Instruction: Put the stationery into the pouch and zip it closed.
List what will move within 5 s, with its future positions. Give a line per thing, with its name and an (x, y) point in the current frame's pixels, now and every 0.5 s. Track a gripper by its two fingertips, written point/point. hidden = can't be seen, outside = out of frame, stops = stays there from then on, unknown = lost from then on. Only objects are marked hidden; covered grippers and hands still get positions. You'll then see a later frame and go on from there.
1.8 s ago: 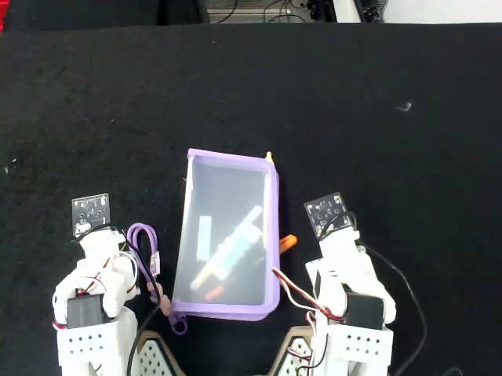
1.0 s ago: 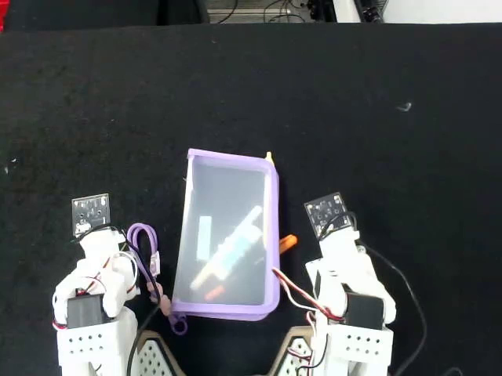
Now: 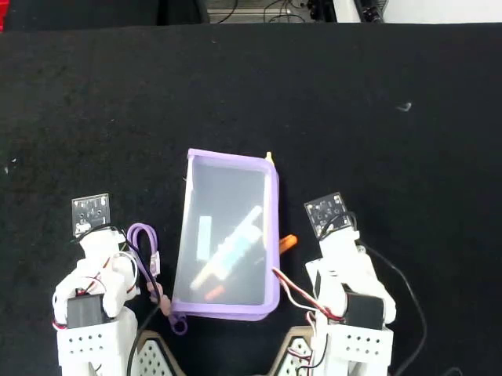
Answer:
left gripper: (110, 266)/(119, 266) (110, 266)/(119, 266) (110, 266)/(119, 266) (110, 266)/(119, 266) (110, 266)/(119, 266) (108, 267)/(117, 266) (102, 268)/(111, 266) (73, 285)/(81, 280) (61, 291)/(68, 285) stops
right gripper: (326, 264)/(336, 261) (326, 264)/(336, 261) (326, 264)/(336, 261) (326, 264)/(336, 261) (326, 264)/(336, 261) (326, 264)/(336, 261) (326, 264)/(336, 261) (326, 263)/(336, 260) (326, 256)/(336, 253) (329, 241)/(339, 238) (311, 217)/(320, 214)

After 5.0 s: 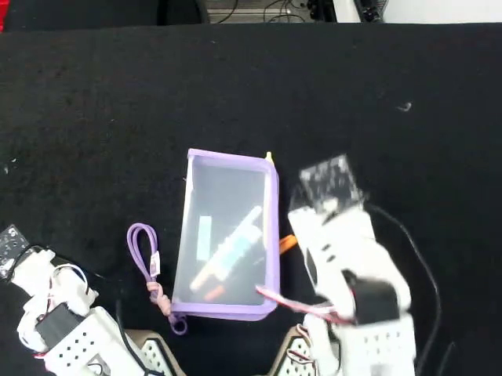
translucent purple zip pouch: (227, 235) (227, 235) (227, 235) (227, 235) (223, 233) (219, 232) stops
right gripper: (311, 217)/(320, 214) (293, 197)/(303, 195) (260, 244)/(266, 237) (232, 282)/(235, 273) (224, 288)/(226, 278) (223, 280)/(226, 271) (227, 271)/(230, 262) (230, 271)/(233, 262) (226, 282)/(227, 273) (227, 280)/(230, 271) (234, 264)/(238, 256)

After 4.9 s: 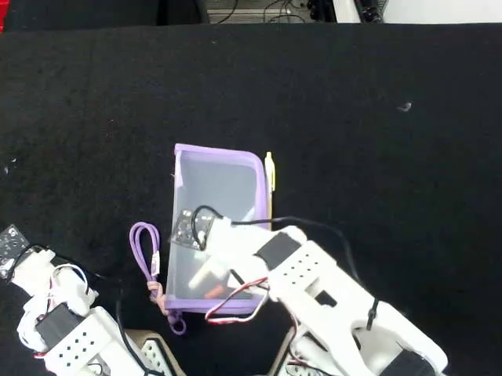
translucent purple zip pouch: (217, 230) (213, 237) (208, 238) (198, 230) (202, 212) (210, 200) (210, 200) (210, 200) (210, 200) (210, 200) (207, 196)
orange and black marker: (251, 268) (251, 268) (251, 268) (247, 261) (243, 256) stops
pale yellow highlighter: (226, 248) (225, 247) (223, 246) (216, 242) (212, 239) stops
white and teal glue stick: (237, 252) (236, 252) (236, 251) hidden hidden hidden (225, 240) stops
right gripper: (235, 263)/(238, 255) (231, 269)/(235, 260) (225, 275)/(229, 266) (221, 260)/(225, 251) (218, 242)/(223, 233) (198, 221)/(204, 213) (157, 208)/(165, 200) (135, 216)/(151, 203) (127, 218)/(150, 202) (130, 209)/(146, 198) (121, 189)/(129, 182)

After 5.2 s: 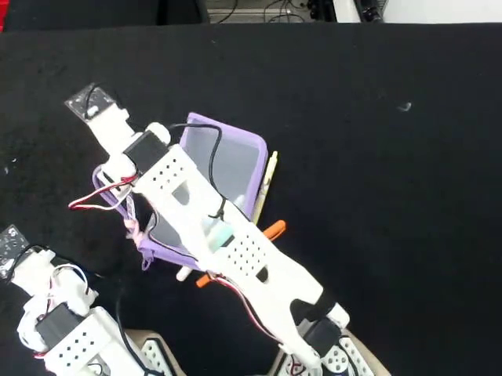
translucent purple zip pouch: (206, 194) (216, 174) (227, 153) (291, 146) (373, 157) (379, 154) (379, 154) (379, 154) (379, 154) (379, 154) (387, 150)
right gripper: (113, 179)/(119, 173) (158, 131)/(164, 124) (203, 83)/(209, 76) (335, 57)/(343, 53) (469, 100)/(476, 104) (480, 166)/(486, 172) (478, 178)/(485, 184) (476, 191)/(483, 196) (473, 202)/(480, 207) (475, 198)/(482, 204) (487, 170)/(494, 176)

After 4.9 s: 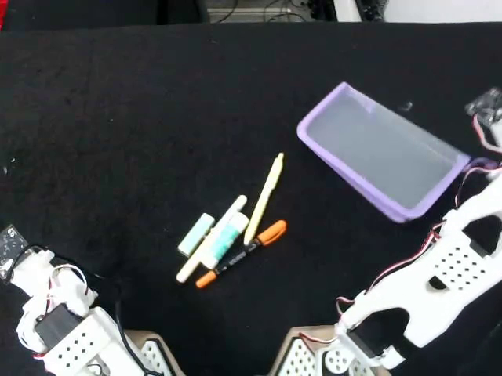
translucent purple zip pouch: (381, 153) (408, 140) (436, 127) (463, 114) (404, 129) (345, 145) (286, 161) (349, 153) (447, 133) (464, 123) (431, 112)
right gripper: (489, 177)/(495, 183) (482, 142)/(488, 147) (475, 106)/(481, 111) (468, 70)/(475, 75) (403, 89)/(410, 91) (338, 108)/(346, 107) (274, 126)/(282, 122) (389, 127)/(398, 122) outside (492, 71)/(499, 76) (460, 64)/(469, 68)

